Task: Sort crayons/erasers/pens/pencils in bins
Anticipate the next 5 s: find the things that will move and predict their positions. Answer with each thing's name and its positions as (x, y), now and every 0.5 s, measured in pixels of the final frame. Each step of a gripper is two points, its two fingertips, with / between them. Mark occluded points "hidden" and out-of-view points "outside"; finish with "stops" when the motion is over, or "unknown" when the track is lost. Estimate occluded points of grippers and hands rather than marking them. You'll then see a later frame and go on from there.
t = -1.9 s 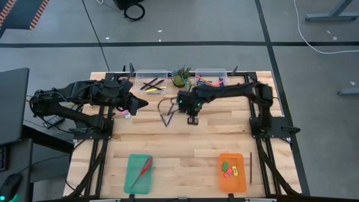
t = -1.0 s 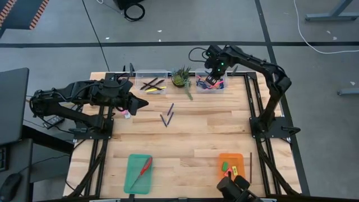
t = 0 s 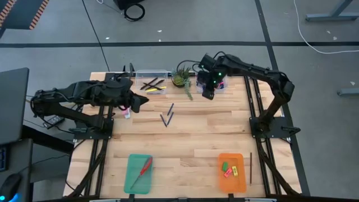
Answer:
robot's left gripper: (146, 98)/(149, 99) (156, 96)/(158, 97) (164, 89)/(165, 90) (167, 90)/(168, 91) (160, 90)/(159, 92) (157, 88)/(157, 90) (157, 84)/(157, 86) (157, 88)/(158, 89) stops
robot's right gripper: (204, 95)/(205, 91) (211, 99)/(214, 96) (217, 109)/(221, 107) (225, 131)/(230, 129) (239, 153)/(245, 151) (251, 156)/(255, 153) (250, 154)/(255, 152) (250, 152)/(255, 150) (249, 155)/(254, 154) (248, 158)/(252, 157) (247, 158)/(252, 158)

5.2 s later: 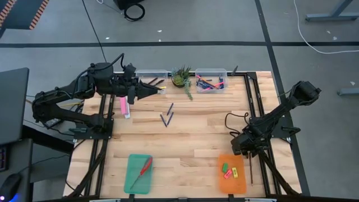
brown pencil: (251, 169) (252, 169) (243, 155) (236, 144) (236, 144) (236, 144) (236, 144) (233, 141) (226, 134) (217, 134) (215, 134)
robot's right gripper: (247, 158)/(252, 157) (247, 155)/(249, 155) (242, 148)/(243, 148) (226, 128)/(227, 128) (229, 127)/(232, 126) (232, 138)/(236, 137) (232, 137)/(235, 136) (232, 136)/(235, 135) (227, 126)/(227, 126) (215, 101)/(215, 101) (213, 123)/(216, 121)

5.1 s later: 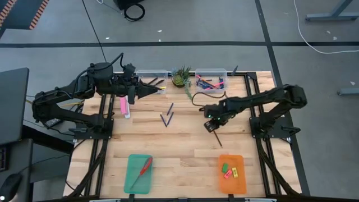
brown pencil: (215, 134) (215, 134) (215, 134) (213, 131) (208, 124) (208, 126) (208, 126) (208, 126) hidden hidden hidden
robot's right gripper: (214, 126)/(217, 125) (211, 132)/(214, 130) (212, 133)/(214, 131) (212, 130)/(213, 130) (207, 107)/(207, 107) (208, 114)/(209, 112) (210, 133)/(213, 130) (212, 137)/(216, 135) (211, 136)/(215, 135) (212, 137)/(215, 135) (213, 134)/(214, 133)

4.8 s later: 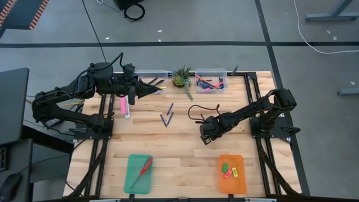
robot's left gripper: (158, 88)/(158, 89) (157, 91)/(157, 91) (157, 91)/(157, 92) (157, 88)/(157, 89) (157, 88)/(157, 89) (158, 86)/(158, 88) (161, 83)/(161, 84) (162, 83)/(162, 85) (162, 81)/(162, 83) (162, 73)/(162, 75) (163, 77)/(163, 79)
robot's right gripper: (213, 135)/(215, 134) (213, 132)/(214, 131) (212, 132)/(213, 131) (203, 126)/(203, 126) (202, 117)/(202, 117) (196, 110)/(198, 110) (193, 116)/(196, 115) (191, 115)/(197, 112) (193, 108)/(199, 105) (195, 111)/(201, 108) (197, 113)/(201, 111)

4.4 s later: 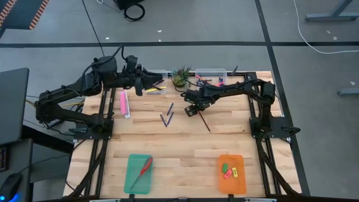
brown pencil: (203, 119) (204, 119) (204, 119) (204, 118) (204, 106) (204, 88) (208, 80) (212, 76) (211, 78) (210, 80) hidden
robot's left gripper: (162, 76)/(162, 77) (163, 76)/(163, 77) (164, 80)/(164, 81) (164, 80)/(164, 81) (163, 80)/(164, 81) (163, 79)/(164, 80) (160, 70)/(160, 71) (157, 64)/(158, 65) (156, 61)/(156, 62) (155, 60)/(156, 62) (149, 83)/(151, 85)
robot's right gripper: (194, 111)/(200, 107) (196, 113)/(201, 111) (199, 113)/(201, 112) (199, 111)/(200, 111) (197, 98)/(198, 98) (204, 72)/(205, 73) (211, 66)/(212, 67) (218, 69)/(219, 70) (219, 70)/(221, 72) (204, 73)/(207, 74) (193, 98)/(195, 97)

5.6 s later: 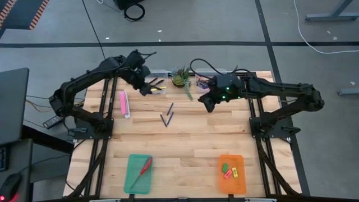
robot's left gripper: (150, 92)/(152, 94) (145, 95)/(147, 98) (152, 89)/(153, 93) (153, 88)/(154, 94) (152, 90)/(154, 95) (148, 74)/(150, 77) (139, 73)/(142, 77) (146, 63)/(148, 68) (148, 69)/(150, 75) (149, 72)/(150, 76) (149, 62)/(151, 66)
robot's right gripper: (198, 100)/(200, 98) (193, 101)/(194, 98) (191, 102)/(192, 100) (192, 102)/(193, 100) (193, 100)/(195, 98) (194, 98)/(196, 95) (194, 96)/(196, 94) (194, 96)/(196, 94) (195, 94)/(196, 92) stops

